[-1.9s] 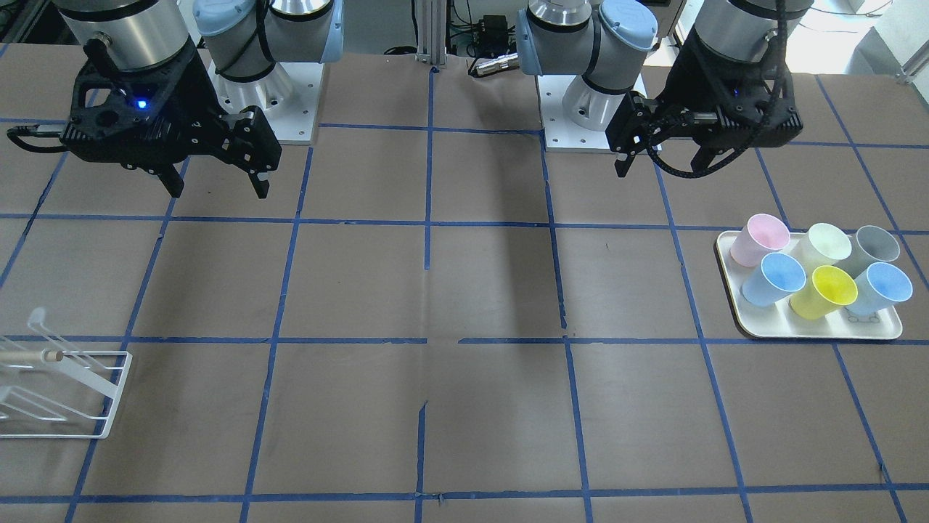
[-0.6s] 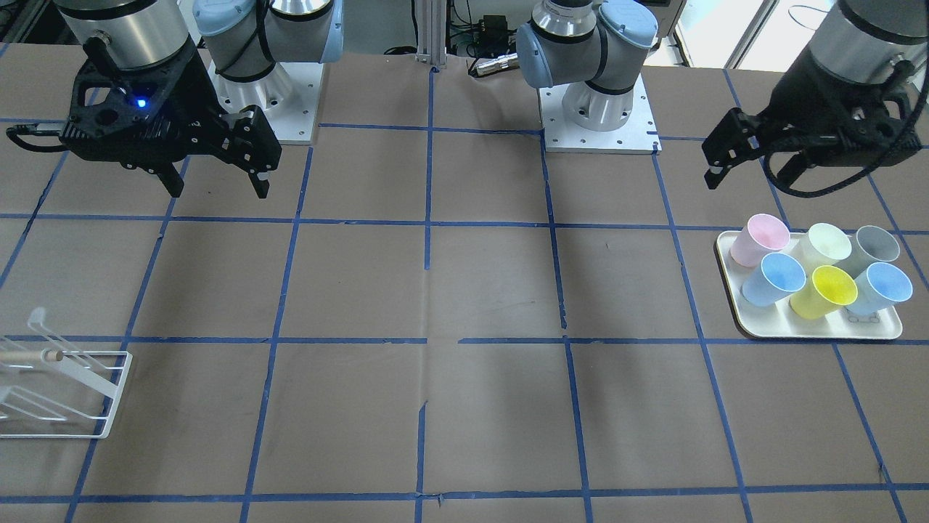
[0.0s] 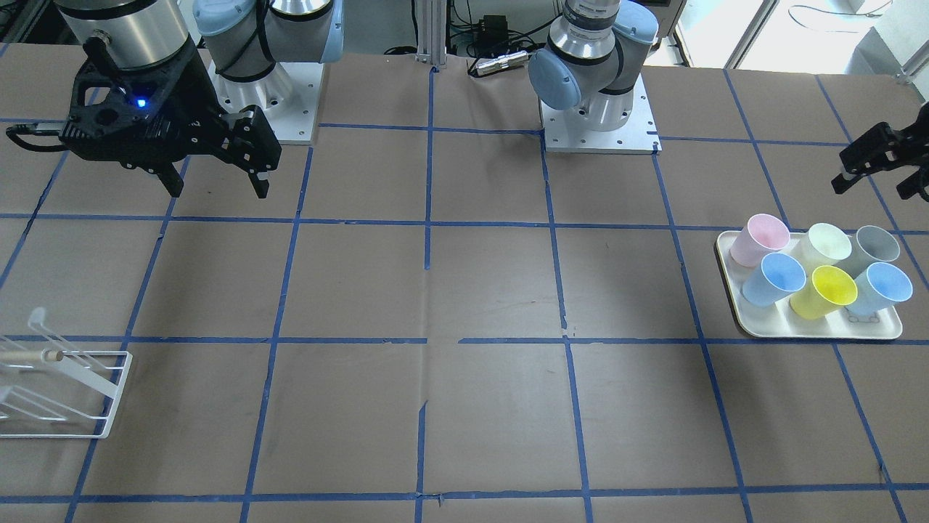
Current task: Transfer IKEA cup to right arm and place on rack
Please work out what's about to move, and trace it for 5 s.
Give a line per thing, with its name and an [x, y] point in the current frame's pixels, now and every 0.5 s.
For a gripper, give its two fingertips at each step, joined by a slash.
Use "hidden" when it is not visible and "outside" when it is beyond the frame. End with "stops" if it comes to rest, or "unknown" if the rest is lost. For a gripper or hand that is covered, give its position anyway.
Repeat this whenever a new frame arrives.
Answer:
robot's left gripper: [895, 193]/[835, 189] outside/[898, 210] outside/[913, 230] outside/[902, 243] outside/[885, 250] [915, 267]/[876, 254] [906, 267]/[872, 256] [894, 264]/[874, 257] [892, 262]/[875, 256] [887, 258]/[886, 258] [896, 251]/[895, 251]

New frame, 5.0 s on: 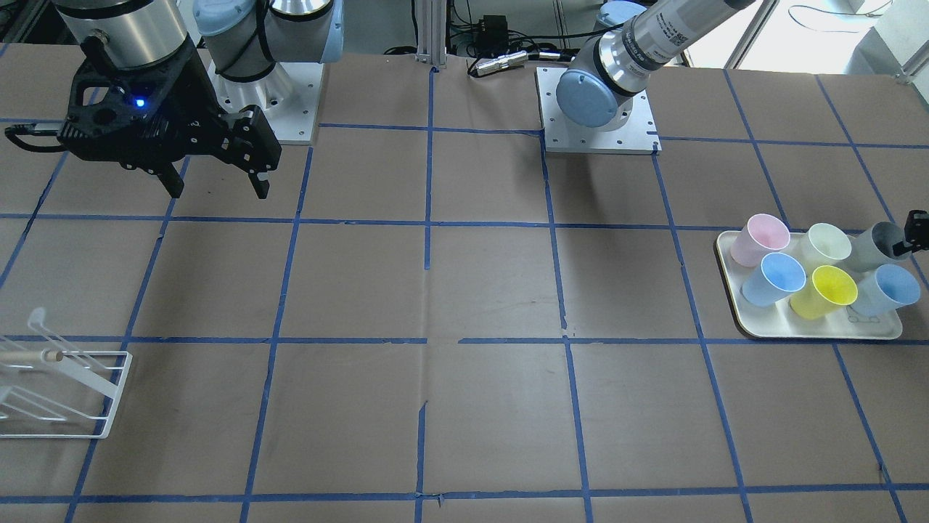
grey cup: [875, 245] [887, 228] [895, 212] [834, 212] [773, 211] [711, 210] [594, 192] [491, 166] [411, 127] [356, 99] [334, 87]
robot's left gripper: [896, 251]/[895, 251] [898, 238]/[897, 237] [928, 217]/[926, 216] outside [854, 205]/[853, 204] [735, 222]/[735, 222] [620, 226]/[620, 225] [501, 194]/[501, 193] [411, 161]/[411, 159] [355, 126]/[355, 124] [340, 117]/[340, 115]
robot's right gripper: [262, 191]/[185, 191] [262, 191]/[184, 191] [262, 191]/[185, 192] [261, 192]/[184, 192] [238, 193]/[161, 192] [186, 185]/[120, 184] [171, 163]/[131, 167] [195, 132]/[183, 142] [212, 121]/[224, 134] [246, 111]/[267, 129] [269, 102]/[286, 124]

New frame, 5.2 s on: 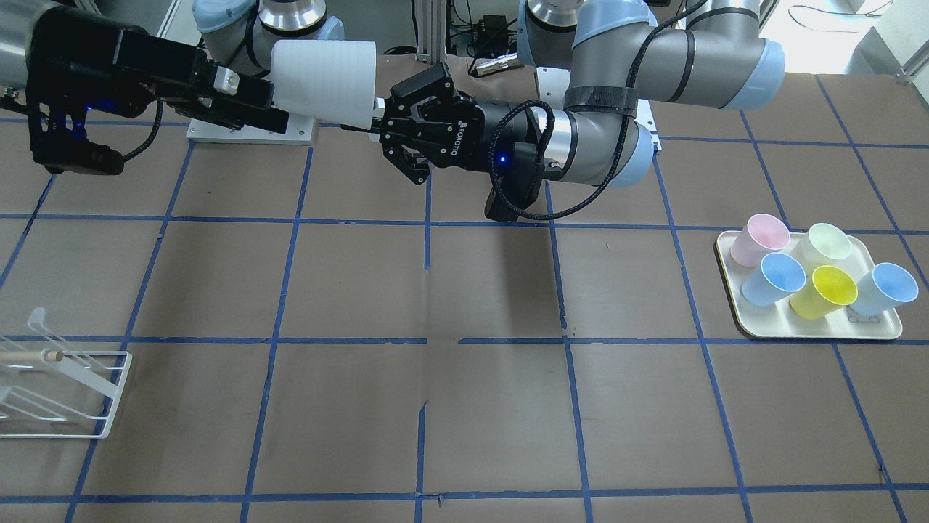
grey cup: [324, 81] [321, 83] [319, 84] [317, 86] [309, 127] [306, 134] [304, 135] [263, 149] [199, 170] [140, 199] [82, 233]
robot's left gripper: [338, 116]/[339, 114] [335, 117]/[335, 116] [334, 118]/[334, 116] [333, 120]/[334, 115] [332, 129]/[335, 103] [332, 128]/[335, 103] [332, 128]/[335, 103] [333, 123]/[336, 97] [348, 117]/[353, 85] [445, 190]/[443, 157] [523, 251]/[506, 226]
robot's right gripper: [272, 94]/[287, 119] [284, 56]/[296, 90] [302, 55]/[309, 89] [300, 63]/[308, 94] [307, 70]/[312, 94] [309, 75]/[314, 95] [306, 72]/[310, 93] [283, 71]/[288, 95] [220, 98]/[216, 123] [159, 167]/[130, 177] [117, 212]/[77, 212]

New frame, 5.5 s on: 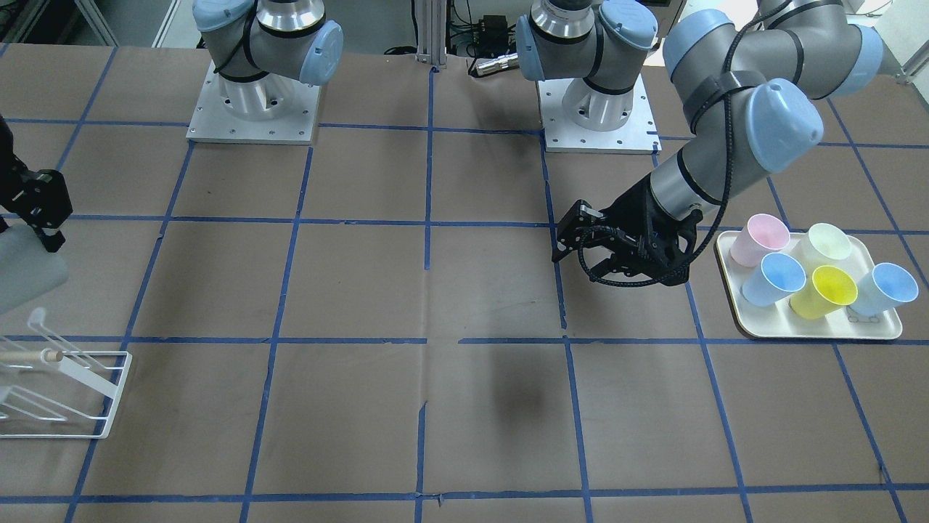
grey cup: [22, 267] [18, 275] [15, 282] [10, 283] [5, 276] [5, 272] [7, 276] [8, 295] [9, 315] [10, 331] [10, 331]
robot's left gripper: [587, 276]/[553, 258] [600, 261]/[554, 250] [621, 231]/[559, 223] [624, 229]/[559, 222] [625, 230]/[560, 223] [626, 230]/[561, 223] [628, 230]/[562, 223] [646, 210]/[579, 203] [656, 196]/[589, 192] stops
robot's right gripper: [61, 247]/[14, 239] [25, 265]/outside [39, 279]/outside [55, 272]/[12, 259] [32, 267]/outside [37, 266]/outside [44, 269]/[3, 253] [40, 300]/[0, 283] [28, 299]/[7, 290] [18, 298]/[9, 294] [29, 287]/outside

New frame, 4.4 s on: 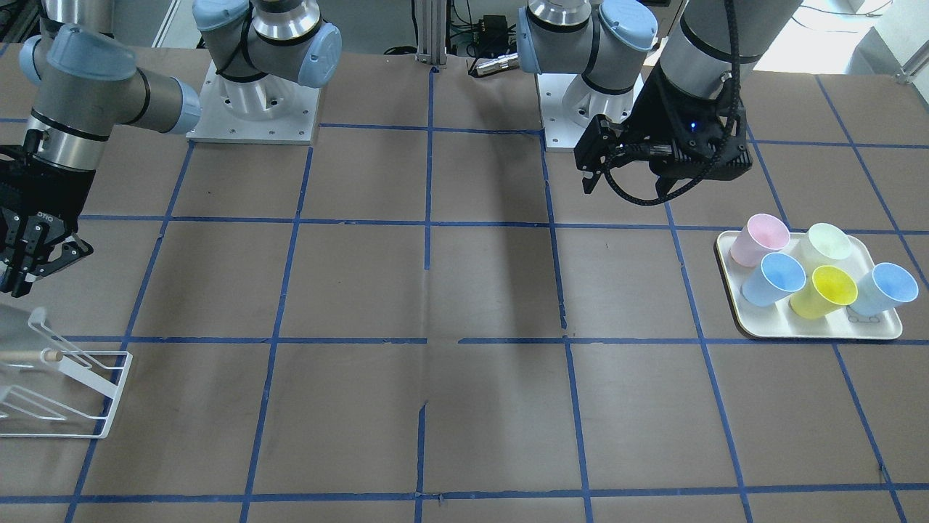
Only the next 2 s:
robot's right gripper: [18, 296]/[13, 294] [23, 293]/outside [43, 254]/outside [95, 225]/[10, 217] [175, 195]/[89, 197]

